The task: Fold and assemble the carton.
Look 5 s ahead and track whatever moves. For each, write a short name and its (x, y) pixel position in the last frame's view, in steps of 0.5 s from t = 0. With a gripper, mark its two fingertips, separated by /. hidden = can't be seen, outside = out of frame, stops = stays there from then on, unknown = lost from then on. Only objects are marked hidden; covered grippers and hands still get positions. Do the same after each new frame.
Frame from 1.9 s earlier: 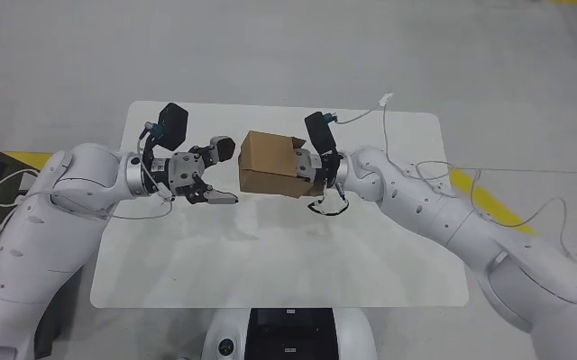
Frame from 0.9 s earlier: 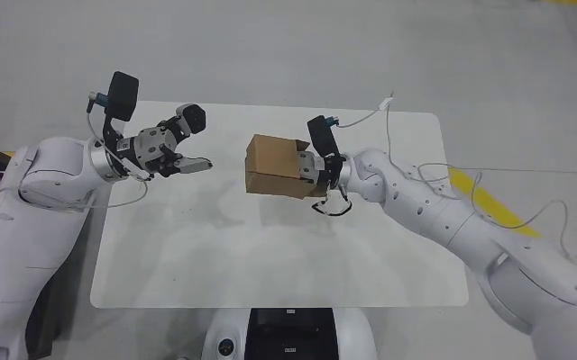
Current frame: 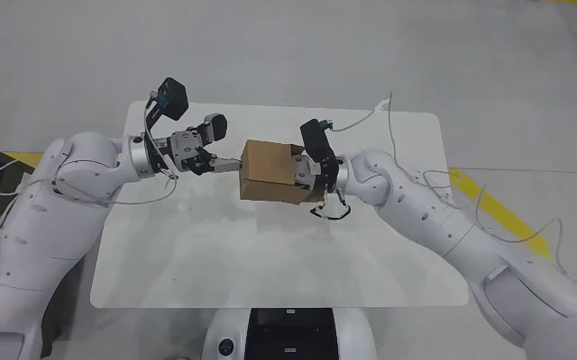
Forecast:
brown cardboard carton: (274, 172) (261, 175) (262, 175) (265, 174) (270, 174) (270, 177) (270, 179) (269, 177) (259, 173) (241, 164) (230, 149)
robot's left gripper: (226, 122)/(242, 168) (229, 122)/(243, 170) (216, 122)/(228, 171) (220, 143)/(222, 199) (237, 151)/(237, 208) (245, 153)/(245, 209) (253, 160)/(252, 207) (252, 162)/(252, 198) (242, 159)/(242, 194) (223, 151)/(225, 184) (214, 139)/(221, 170)
robot's right gripper: (248, 174)/(248, 174) (242, 176)/(242, 176) (240, 174)/(240, 173) (243, 171)/(243, 171) (247, 176)/(247, 175) (245, 181)/(245, 181) (245, 180)/(245, 179) (245, 179)/(245, 179) (249, 172)/(249, 171) (273, 148)/(273, 147) (267, 164)/(267, 163)

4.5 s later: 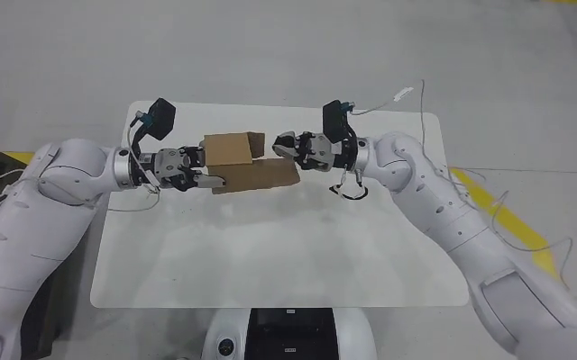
brown cardboard carton: (241, 164) (230, 149) (234, 155) (237, 159) (239, 159) (243, 164) (244, 164) (244, 162) (237, 158) (229, 157) (229, 160)
robot's left gripper: (223, 151)/(225, 184) (214, 139)/(221, 170) (221, 144)/(227, 177) (225, 147)/(229, 181) (224, 146)/(228, 180) (227, 152)/(230, 187) (226, 150)/(230, 185) (233, 153)/(236, 189) (221, 145)/(225, 179) (210, 143)/(216, 179) (211, 146)/(217, 184)
robot's right gripper: (273, 148)/(273, 147) (267, 164)/(267, 163) (263, 159)/(263, 159) (250, 164)/(250, 164) (263, 147)/(263, 146) (275, 128)/(275, 127) (265, 145)/(265, 144) (251, 159)/(251, 158) (276, 131)/(276, 131) (297, 144)/(297, 144) (299, 160)/(299, 160)

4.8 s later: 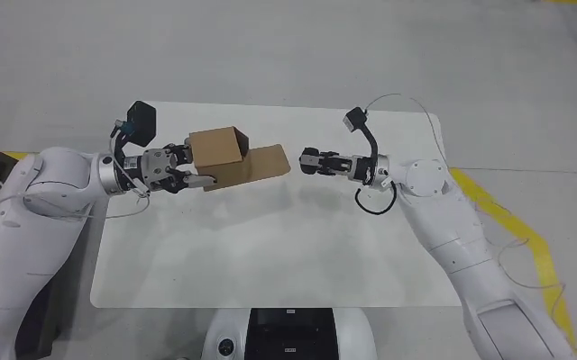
brown cardboard carton: (228, 159) (232, 160) (235, 160) (240, 161) (245, 161) (252, 161) (252, 163) stops
robot's left gripper: (210, 145)/(216, 183) (214, 145)/(219, 184) (218, 145)/(223, 185) (223, 147)/(228, 187) (228, 148)/(232, 187) (234, 153)/(238, 189) (232, 153)/(236, 188) (227, 158)/(233, 192) (228, 159)/(234, 192) (228, 150)/(235, 195) (228, 146)/(234, 199)
robot's right gripper: (299, 159)/(299, 159) (299, 160)/(299, 160) (307, 162)/(306, 162) (301, 160)/(297, 174) (293, 161)/(290, 168) (283, 161)/(281, 170) (294, 150)/(290, 165) (313, 135)/(304, 167) (294, 164)/(296, 173) (297, 166)/(297, 167) (296, 165)/(296, 166)

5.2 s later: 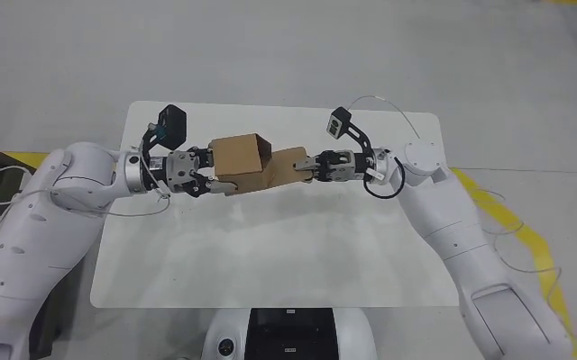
robot's left gripper: (232, 150)/(236, 191) (231, 156)/(235, 191) (227, 152)/(230, 187) (235, 155)/(239, 190) (241, 159)/(245, 194) (243, 161)/(246, 195) (239, 163)/(243, 197) stops
robot's right gripper: (293, 167)/(293, 167) (293, 162)/(292, 166) (326, 139)/(313, 174) (292, 166)/(291, 169) (287, 168)/(287, 168) (279, 173)/(279, 173) (284, 165)/(284, 165) (282, 164)/(282, 170) (282, 166)/(283, 170) (277, 166)/(278, 168) (278, 165)/(279, 166)

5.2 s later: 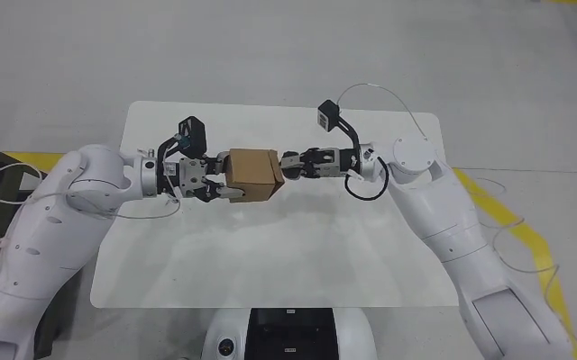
brown cardboard carton: (254, 175) (256, 175) (258, 175) (257, 175) (256, 175) (256, 177) (258, 182) (262, 182) (265, 183) stops
robot's left gripper: (238, 161)/(244, 195) (240, 159)/(246, 193) (243, 161)/(250, 195) (242, 159)/(250, 193) (242, 161)/(251, 195) (242, 163)/(250, 197) (245, 170)/(254, 200) (262, 173)/(270, 201) (247, 163)/(261, 205) (214, 137)/(234, 178) (171, 125)/(196, 164)
robot's right gripper: (280, 165)/(280, 165) (283, 163)/(284, 168) (282, 165)/(283, 169) (278, 166)/(280, 171) (276, 163)/(279, 172) (278, 161)/(281, 174) (319, 142)/(316, 158) (329, 153)/(328, 162) (324, 157)/(324, 165) (327, 155)/(338, 152) (351, 146)/(379, 139)

